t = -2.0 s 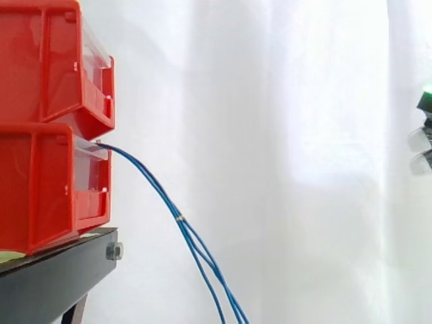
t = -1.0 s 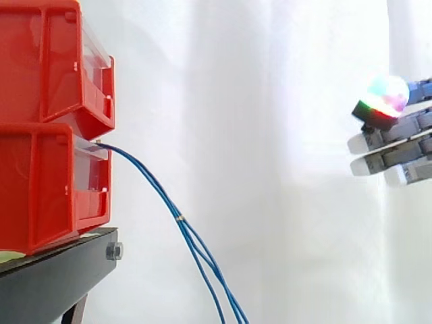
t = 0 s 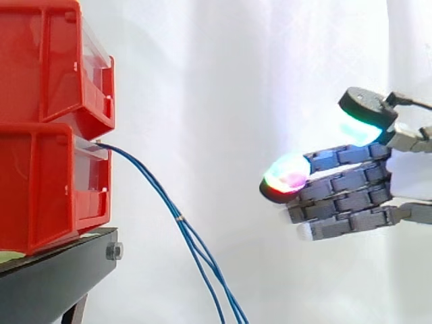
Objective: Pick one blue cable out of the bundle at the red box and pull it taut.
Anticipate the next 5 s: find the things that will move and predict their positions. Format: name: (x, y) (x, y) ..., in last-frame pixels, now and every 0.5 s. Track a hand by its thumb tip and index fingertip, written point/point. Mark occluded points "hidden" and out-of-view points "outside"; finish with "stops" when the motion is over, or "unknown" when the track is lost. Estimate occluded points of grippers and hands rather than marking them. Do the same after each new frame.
robot hand: (343, 127)/(275, 179) (305, 164)/(236, 216) (267, 202)/(198, 253) (251, 211)/(182, 260) (241, 214)/(173, 260) (228, 221)/(167, 264) (201, 230)/(148, 275) (191, 227)/(141, 272) (191, 216)/(141, 260) (192, 205)/(142, 249) (195, 213)/(146, 241)

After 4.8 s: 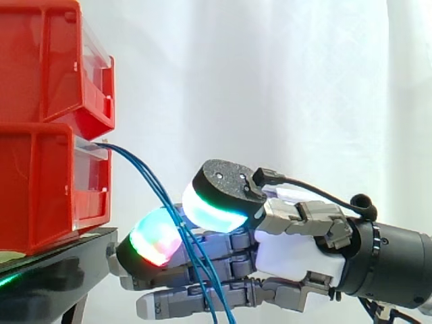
blue cable: (178, 216) (180, 217) (181, 215) (184, 214) (187, 214) (189, 213) (191, 213) (192, 213) (193, 213) (193, 212) (204, 208)
blue cable: (176, 217) (179, 218) (179, 217) (182, 216) (185, 215) (187, 215) (189, 215) (190, 215) (191, 215) (191, 214) (201, 209)
robot hand: (196, 208)/(146, 241) (194, 221)/(146, 241) (192, 227)/(148, 241) (198, 216)/(149, 240) (203, 211)/(151, 239) (199, 227)/(156, 238) (196, 221)/(157, 236) (193, 208)/(157, 233) (190, 197)/(158, 231) (196, 216)/(160, 233) (194, 186)/(169, 225)

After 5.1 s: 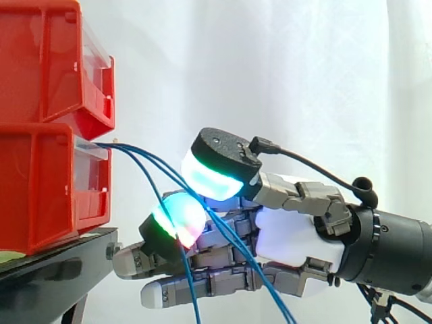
blue cable: (207, 207) (208, 207) (209, 206) (207, 206) (211, 206) (212, 205) (204, 206) (196, 207) (196, 207) (199, 208) (207, 203)
blue cable: (204, 208) (205, 208) (207, 207) (204, 206) (208, 206) (209, 205) (200, 207) (186, 210) (192, 210) (196, 209) (203, 207)
robot hand: (194, 177)/(171, 223) (193, 184)/(170, 220) (195, 168)/(168, 215) (192, 168)/(164, 213) (193, 175)/(169, 212) (194, 177)/(171, 212) (196, 189)/(165, 215) (199, 217)/(157, 212) (202, 216)/(156, 212) (200, 188)/(157, 212) (199, 168)/(162, 205)

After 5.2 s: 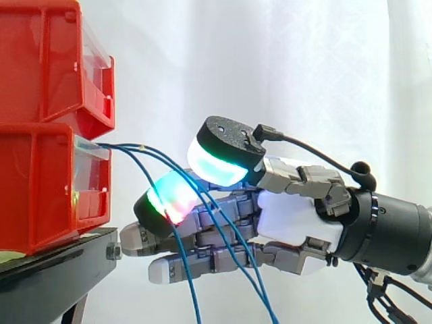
blue cable: (211, 200) (213, 202) (221, 199) (223, 198) (226, 197) (228, 196) (230, 196) (232, 195) (235, 195) (237, 195) (241, 190)
blue cable: (206, 205) (208, 206) (216, 202) (216, 202) (217, 202) (217, 202) (178, 212) (171, 215) stops
robot hand: (199, 163)/(164, 201) (209, 185)/(175, 210) (232, 206)/(196, 223) (235, 206)/(198, 222) (237, 205)/(201, 221) (240, 205)/(203, 220) (256, 231)/(205, 220) (245, 181)/(206, 217) (234, 172)/(208, 216) (233, 176)/(208, 213) (237, 173)/(209, 203)

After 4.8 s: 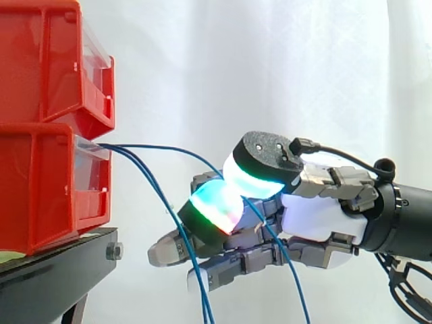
blue cable: (238, 194) (246, 184) (254, 182) (255, 183) (255, 185) (254, 187) (253, 190) (252, 190) (252, 184) (251, 190) (238, 202)
robot hand: (234, 178)/(209, 209) (242, 167)/(208, 194) (231, 148)/(211, 191) (231, 152)/(211, 192) (232, 155)/(211, 193) (233, 160)/(211, 196) (234, 164)/(212, 198) (236, 164)/(213, 198) (239, 161)/(213, 190) (245, 171)/(219, 200) (252, 204)/(227, 233)

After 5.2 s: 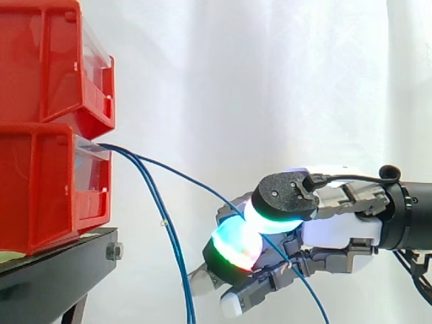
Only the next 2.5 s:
blue cable: (232, 207) (232, 209) (231, 209) (225, 204) stops
robot hand: (255, 217)/(230, 246) (257, 221)/(231, 249) (257, 223)/(231, 251) (257, 232)/(223, 249) stops

